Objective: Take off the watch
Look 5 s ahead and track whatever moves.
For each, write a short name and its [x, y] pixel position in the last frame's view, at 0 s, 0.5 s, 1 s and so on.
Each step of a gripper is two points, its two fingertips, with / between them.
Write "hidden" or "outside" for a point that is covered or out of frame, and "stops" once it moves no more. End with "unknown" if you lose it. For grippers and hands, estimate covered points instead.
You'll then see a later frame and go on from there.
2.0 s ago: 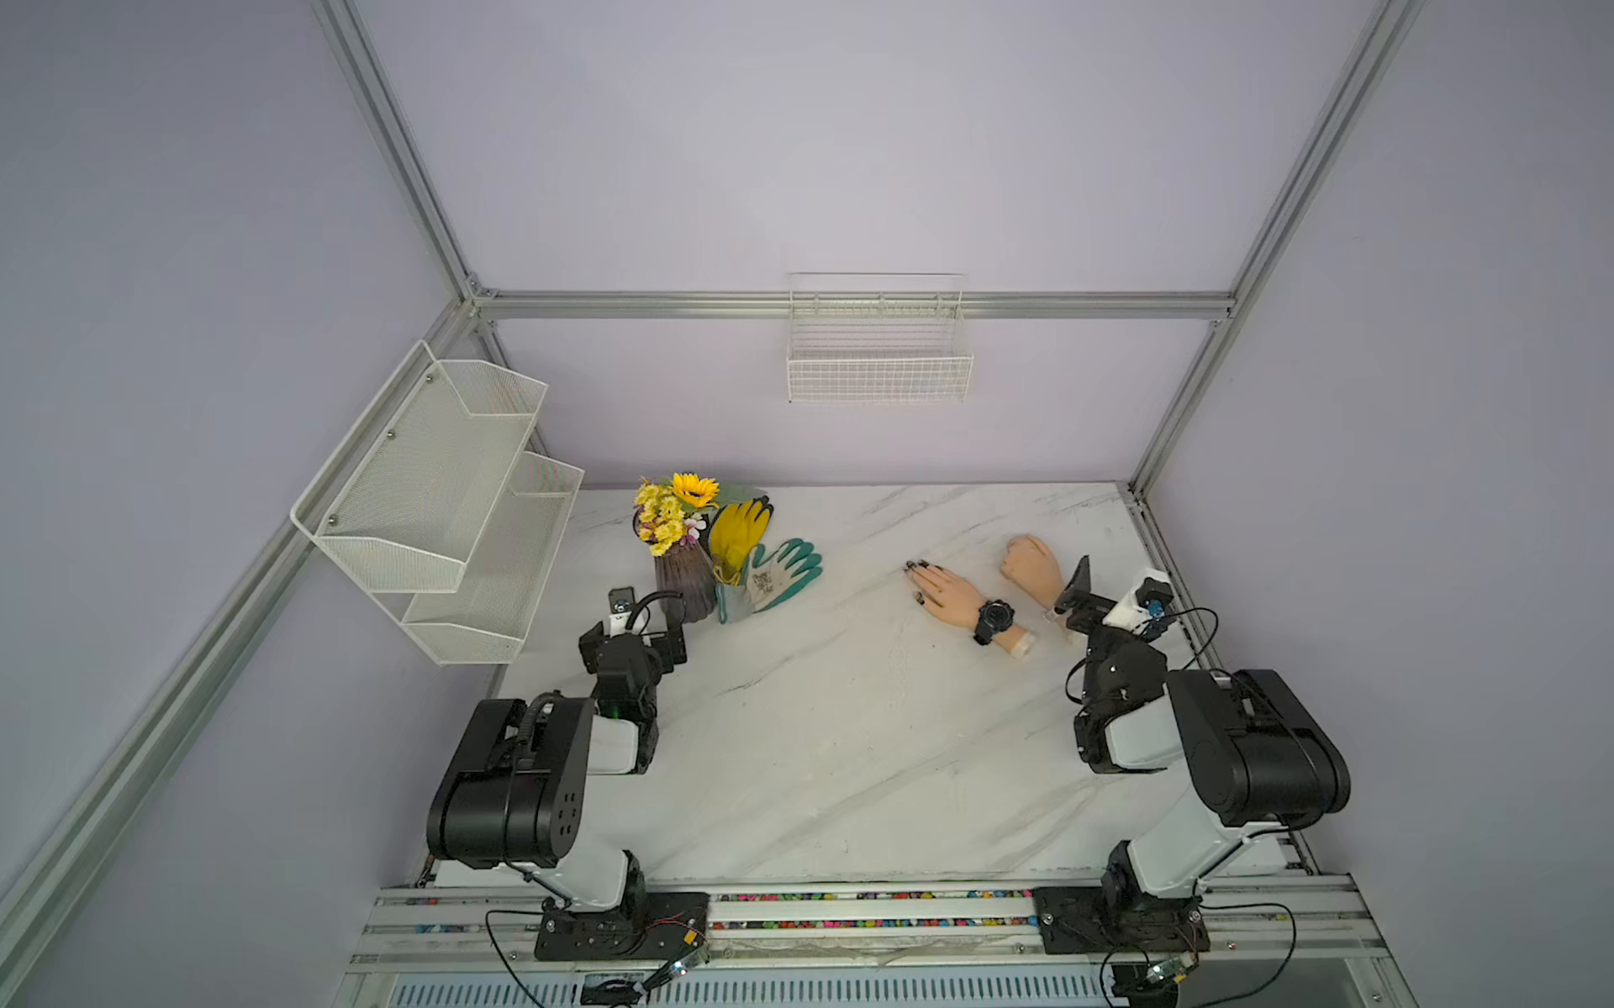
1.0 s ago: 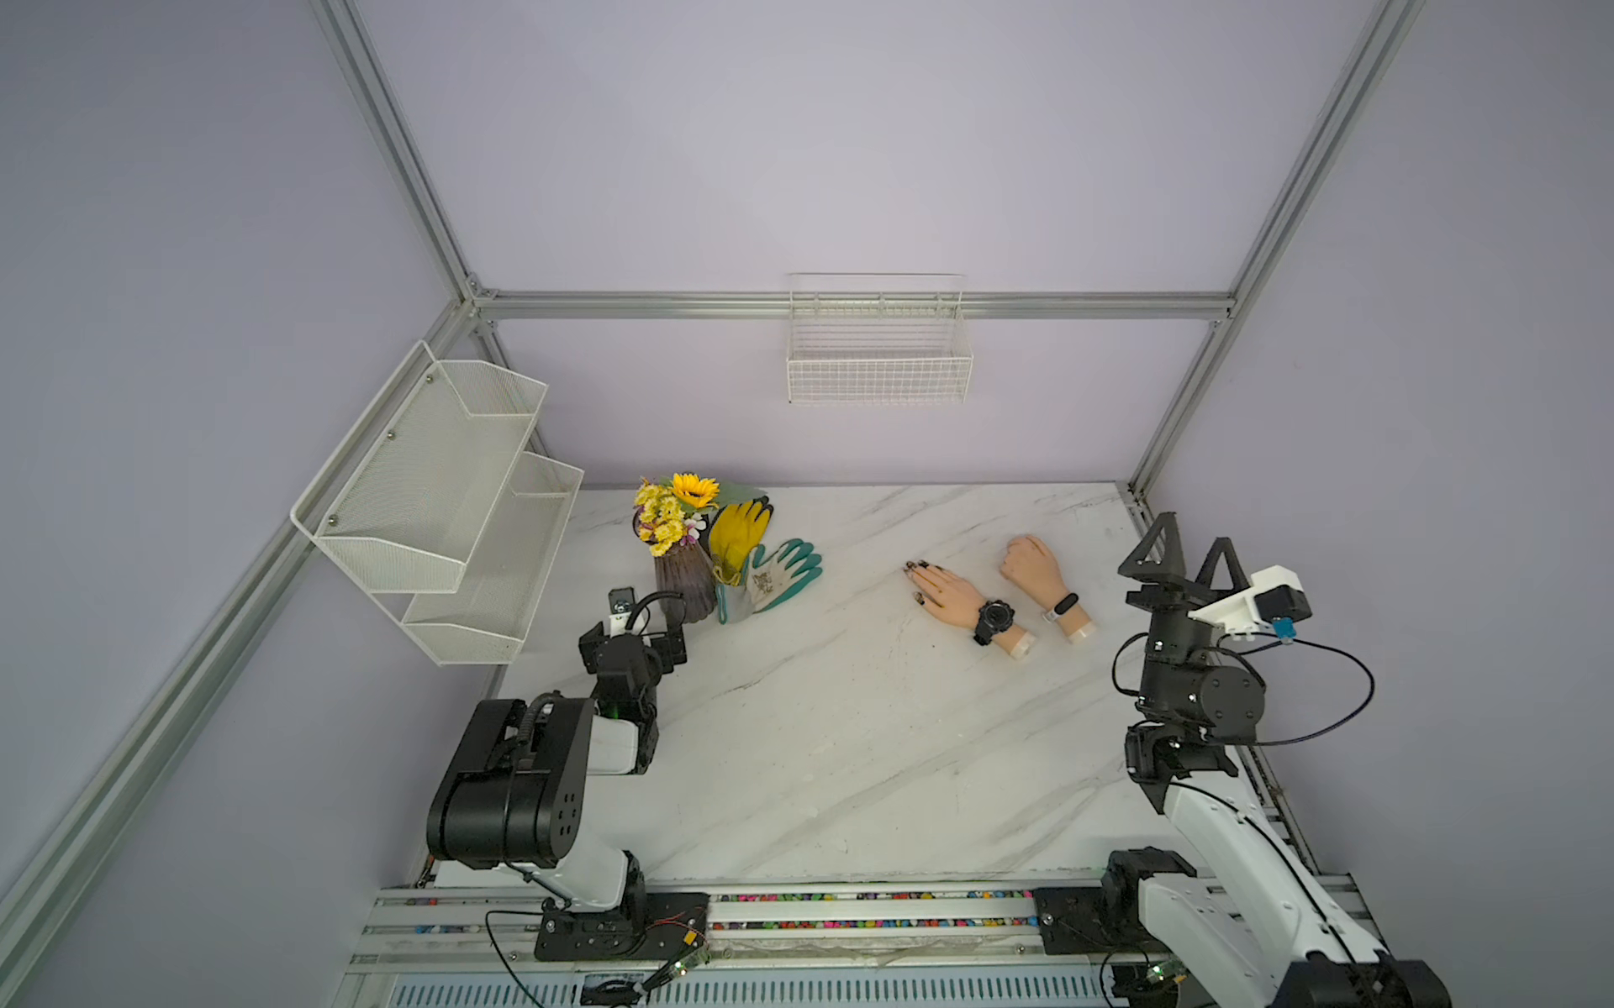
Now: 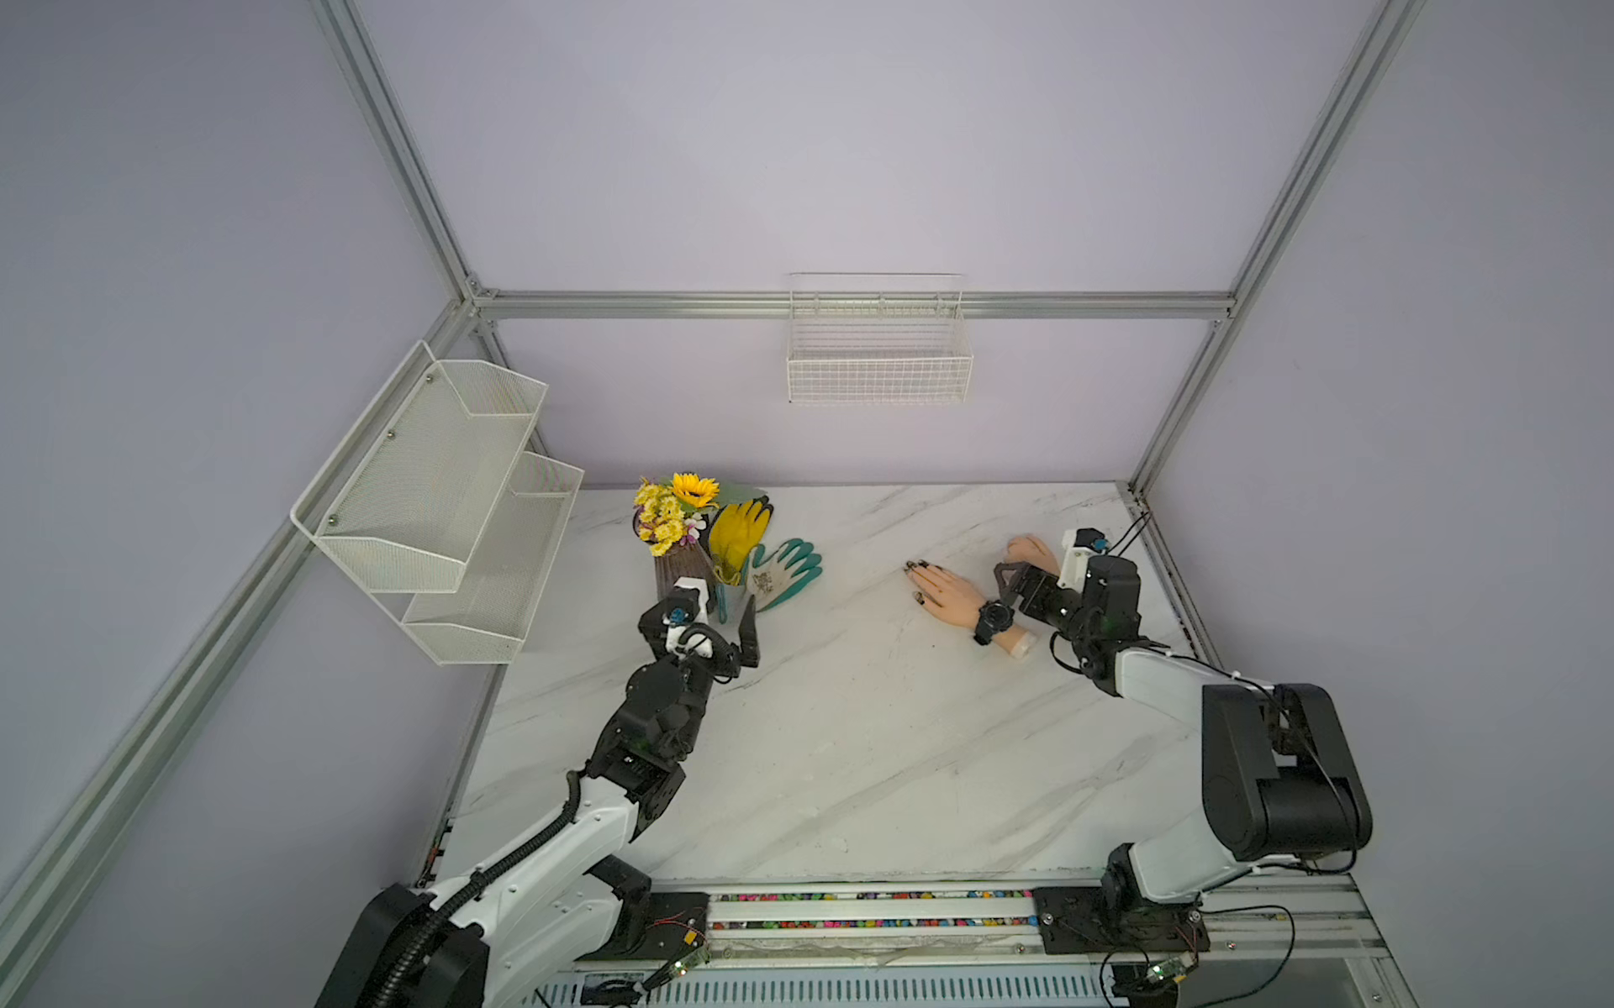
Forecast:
mannequin hand with dark nails: [966, 605] [958, 607] [925, 610] [909, 616] [898, 620] [885, 633] [883, 633] [885, 633] [879, 660] [863, 671] [854, 673]
chunky black watch: [994, 620] [984, 622] [936, 627] [908, 635] [892, 639] [883, 645] [880, 648] [883, 650] [881, 677] [871, 683] [859, 685]
robot's left gripper: [679, 588]/[750, 597] [876, 608]/[922, 607] [860, 638]/[905, 612] [843, 649]/[886, 620] [828, 643]/[874, 616] [828, 631]/[867, 600] [814, 635]/[858, 606] [805, 638]/[851, 611] [829, 636]/[869, 606] [847, 629]/[858, 621] [851, 609]/[862, 606]
robot's right gripper: [997, 568]/[1036, 585] [964, 589]/[1004, 608] [920, 609]/[959, 623] [878, 649]/[917, 661] [890, 644]/[903, 650] [880, 666]/[902, 675] [861, 651]/[906, 663] [875, 663]/[898, 668] [868, 698]/[886, 701] [855, 694]/[881, 700] [845, 681]/[889, 682]

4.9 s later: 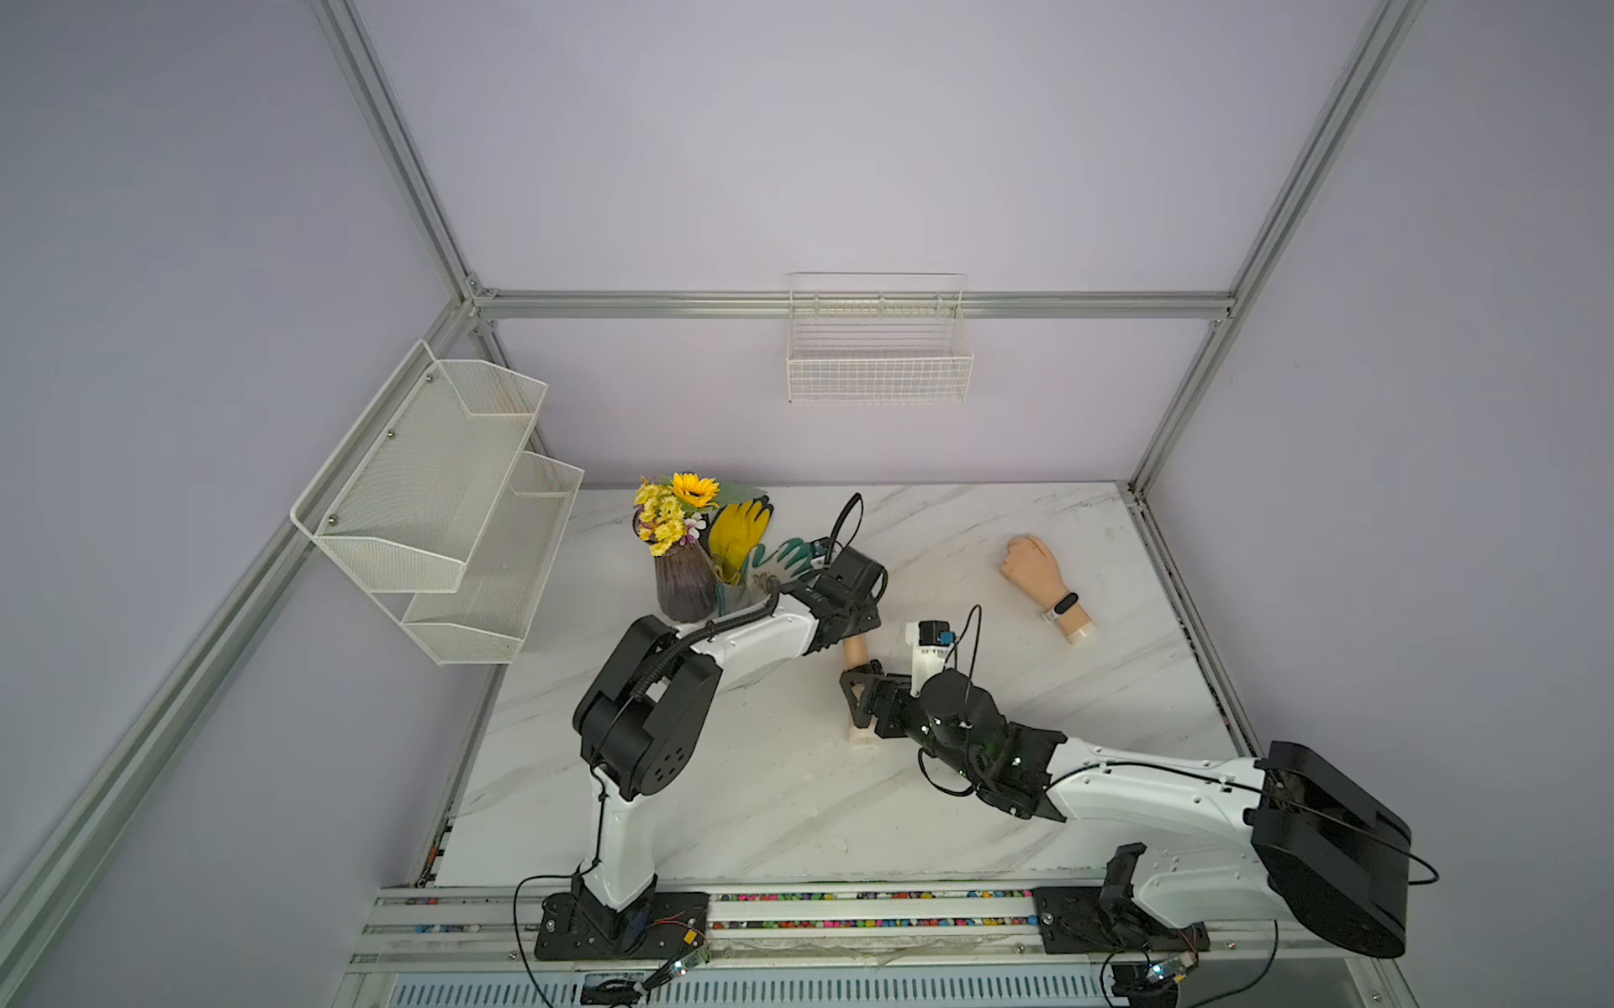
mannequin hand with dark nails: [857, 673] [840, 675] [848, 688] [874, 707] [884, 699] [895, 695] [903, 693] [901, 693] [897, 690] [892, 688] [885, 685]
chunky black watch: [863, 685] [845, 685] [853, 698] [883, 725] [898, 715] [908, 700] [910, 695] [910, 694] [909, 691] stops
robot's left gripper: [848, 613]/[859, 610] [832, 611]/[845, 610] [820, 614]/[872, 614] [815, 653]/[872, 674] [847, 686]/[884, 734] [879, 658]/[915, 695] [898, 653]/[930, 677] [901, 670]/[925, 689] [912, 672]/[924, 681] stops
robot's right gripper: [844, 676]/[887, 678] [823, 702]/[868, 703] [831, 710]/[852, 713] [878, 748]/[889, 751] [877, 741]/[898, 750] [913, 684]/[951, 708] [982, 623]/[1015, 656] [959, 636]/[987, 658] [947, 669]/[975, 688] [920, 700]/[935, 710] [920, 693]/[932, 707]

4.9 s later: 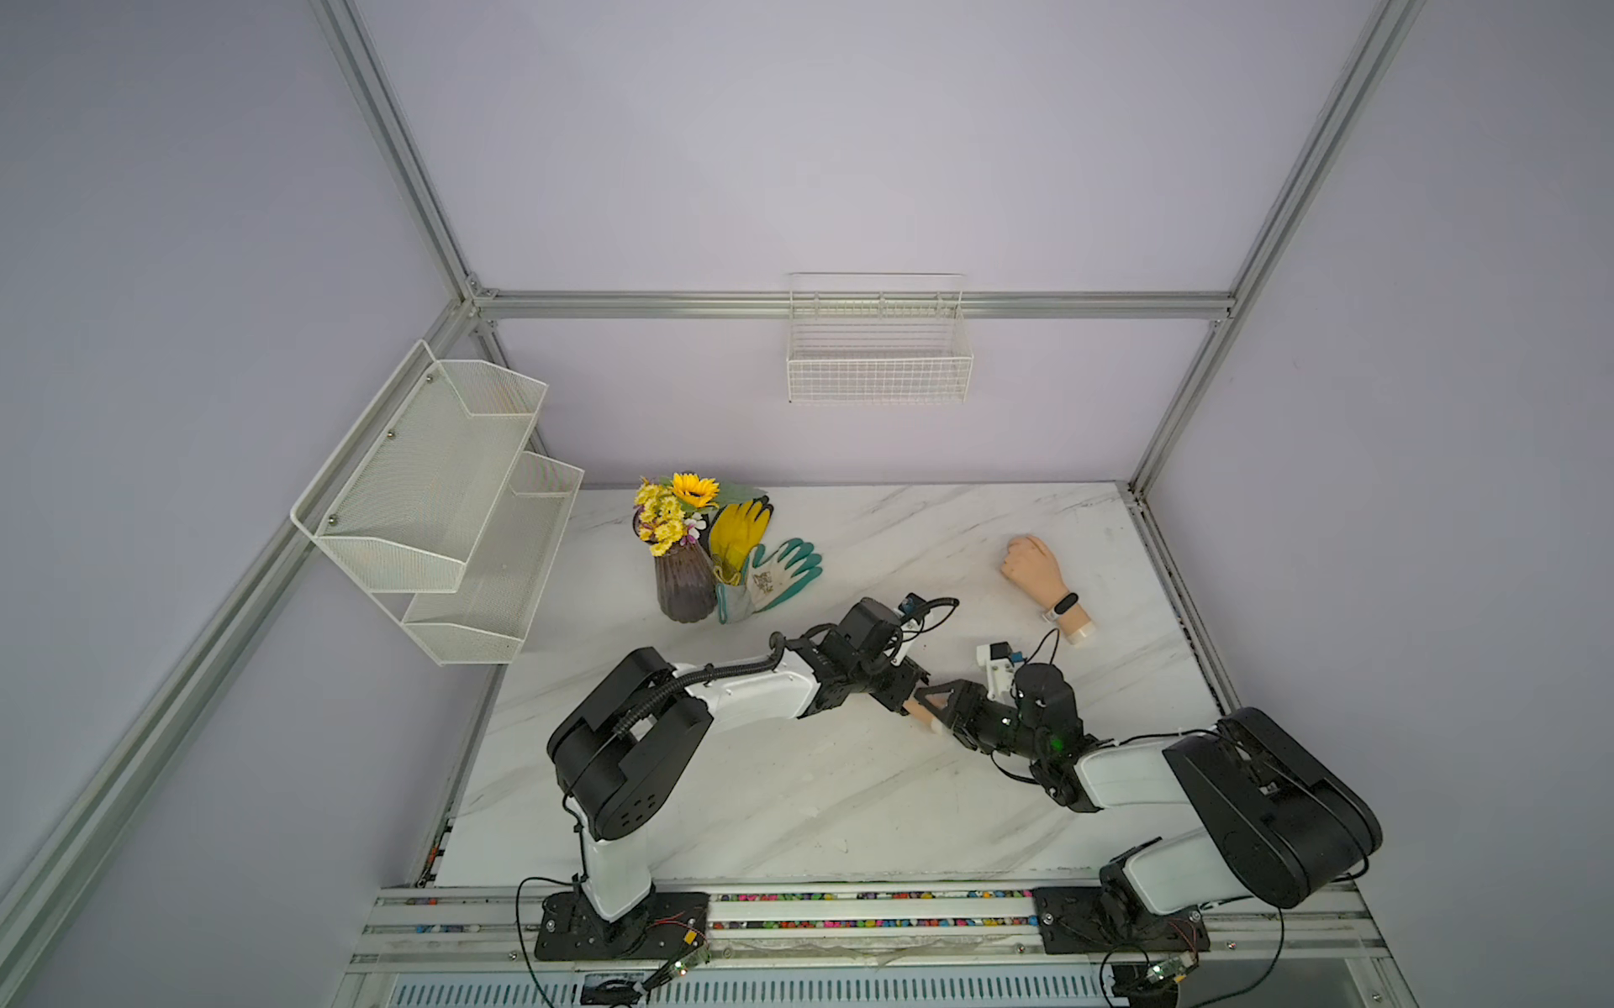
robot's left gripper: [907, 668]/[917, 675] [893, 663]/[903, 669] [882, 662]/[893, 668] [878, 662]/[889, 669] [890, 657]/[900, 665] [880, 644]/[912, 671] [883, 655]/[908, 679] [887, 655]/[897, 663] [884, 653]/[893, 657] [883, 643]/[908, 662] [843, 638]/[890, 666]
robot's right gripper: [921, 694]/[933, 708] [929, 683]/[940, 700] [937, 669]/[958, 695] [955, 608]/[987, 623] [904, 713]/[922, 718] [900, 709]/[916, 719] [895, 707]/[912, 717] [891, 706]/[907, 719] [886, 709]/[899, 726] [975, 618]/[1001, 653] [929, 632]/[949, 639]

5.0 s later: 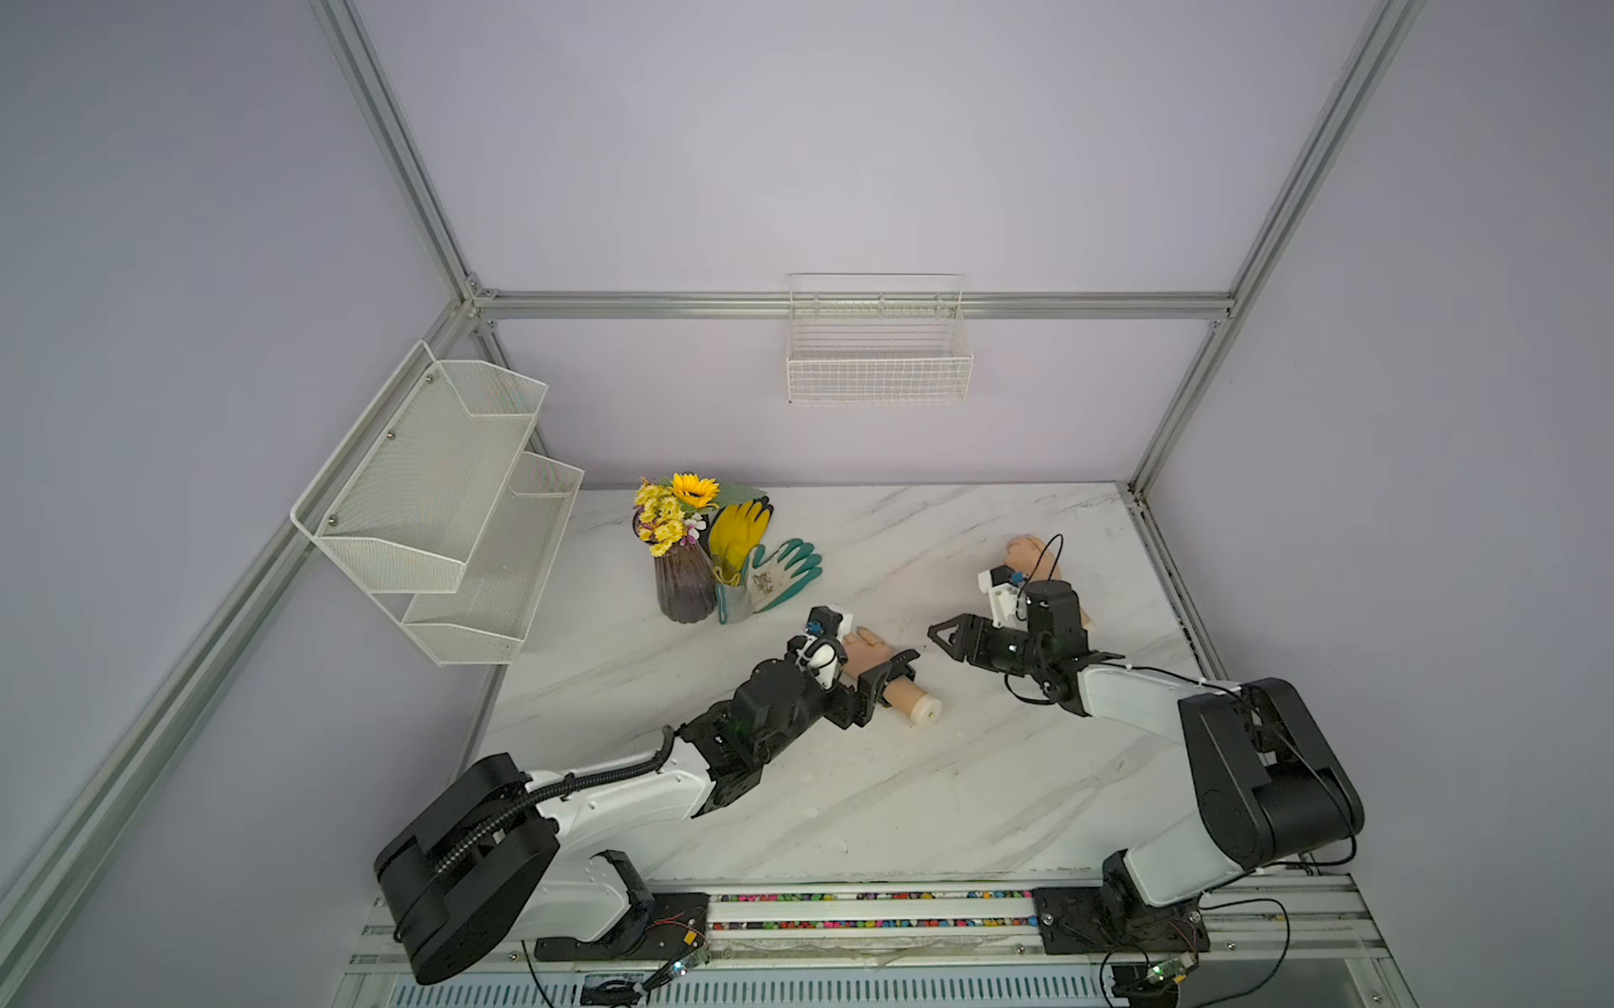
robot's left gripper: [843, 638]/[890, 666] [830, 672]/[874, 701] [844, 665]/[884, 693] [843, 666]/[869, 683] [832, 661]/[854, 672] [827, 658]/[858, 672] [830, 647]/[862, 661] stops
robot's right gripper: [929, 632]/[948, 639] [906, 649]/[913, 651] [909, 667]/[909, 667] [877, 642]/[883, 645] [896, 619]/[934, 627] [873, 678]/[904, 679] [866, 682]/[884, 685] [864, 683]/[880, 691] stops

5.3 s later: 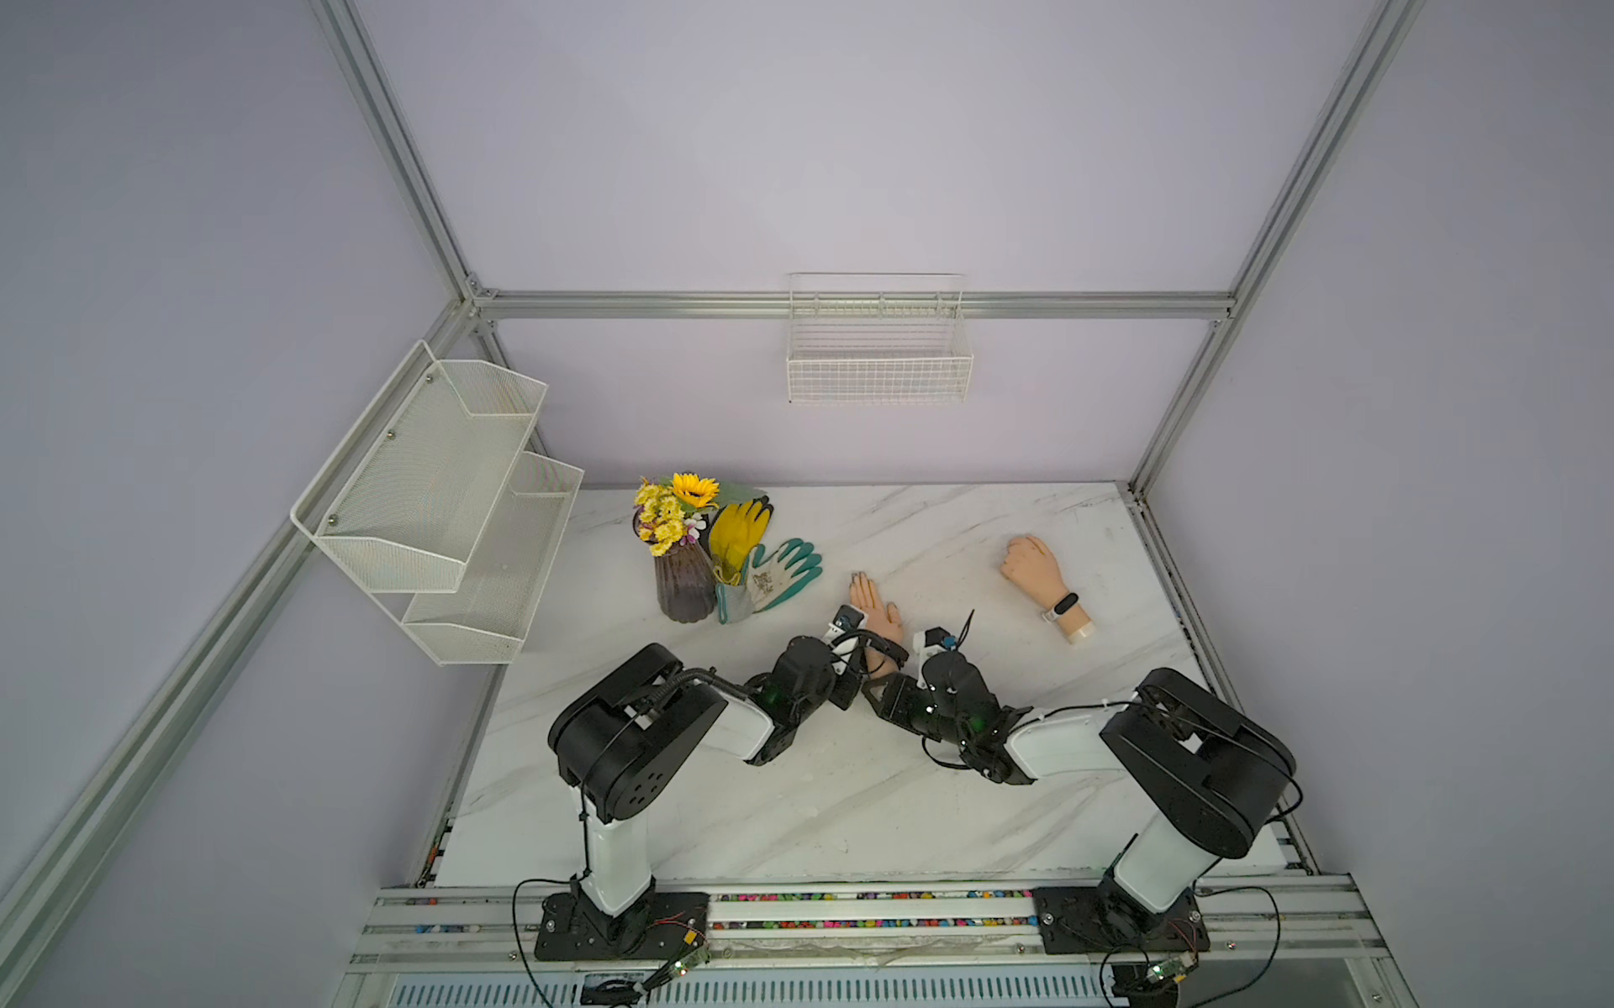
robot's right gripper: [862, 692]/[878, 699] [858, 698]/[872, 708] [871, 699]/[883, 711] [877, 698]/[892, 708] [878, 702]/[895, 709] [877, 702]/[894, 709] [877, 697]/[893, 706] [878, 696]/[891, 707] [919, 583]/[952, 594] [887, 639]/[911, 633] [873, 652]/[892, 644]

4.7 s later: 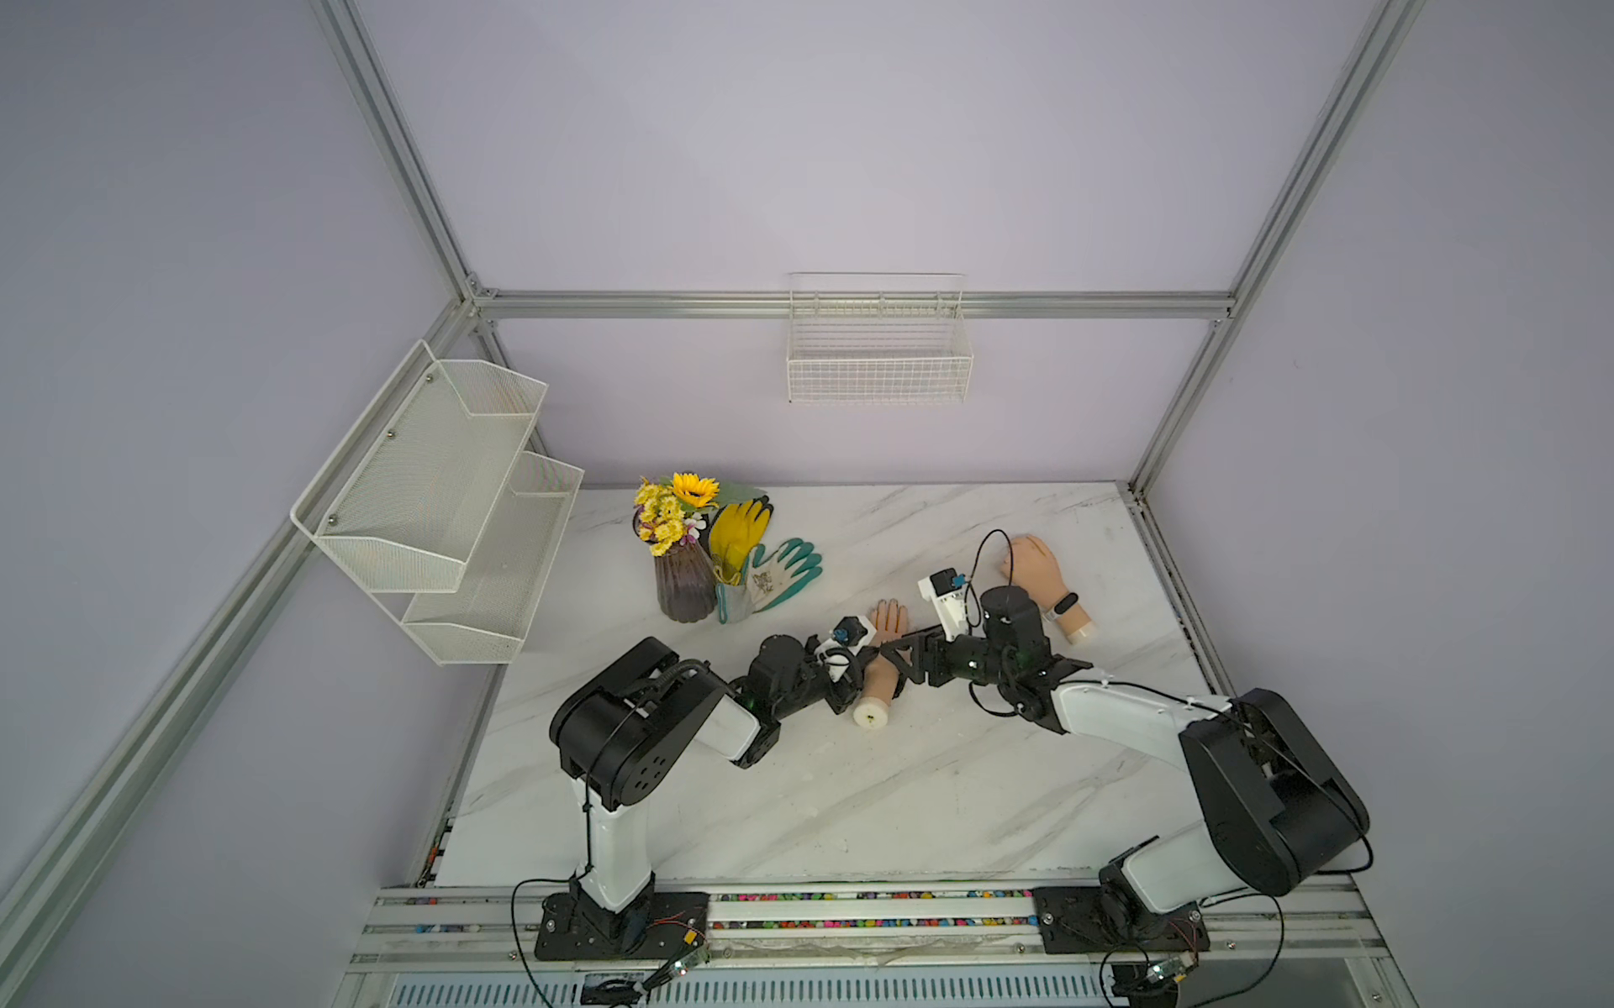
mannequin hand with dark nails: [883, 663] [883, 663] [887, 664] [892, 663] [893, 661] [895, 659] [876, 633] [850, 609] stops
chunky black watch: [883, 663] [883, 661] [884, 660] [887, 660] [889, 660] [892, 659] [878, 656] [849, 649] [846, 637] [867, 619] [901, 587]
robot's left gripper: [876, 652]/[878, 653] [876, 653]/[878, 655] [880, 652]/[881, 654] [882, 643]/[883, 644] [881, 639]/[882, 640] [883, 635]/[885, 636] [836, 625]/[838, 626] [816, 631]/[818, 631] [829, 612]/[831, 613] [845, 579]/[847, 580] [872, 547]/[873, 548]
robot's right gripper: [881, 650]/[902, 641] [876, 647]/[886, 643] [885, 652]/[894, 649] [895, 644]/[904, 643] [899, 642]/[909, 641] [907, 640]/[917, 640] [917, 640]/[927, 641] [909, 638]/[937, 640] [915, 620]/[945, 622] [916, 618]/[953, 625] [943, 598]/[979, 611]

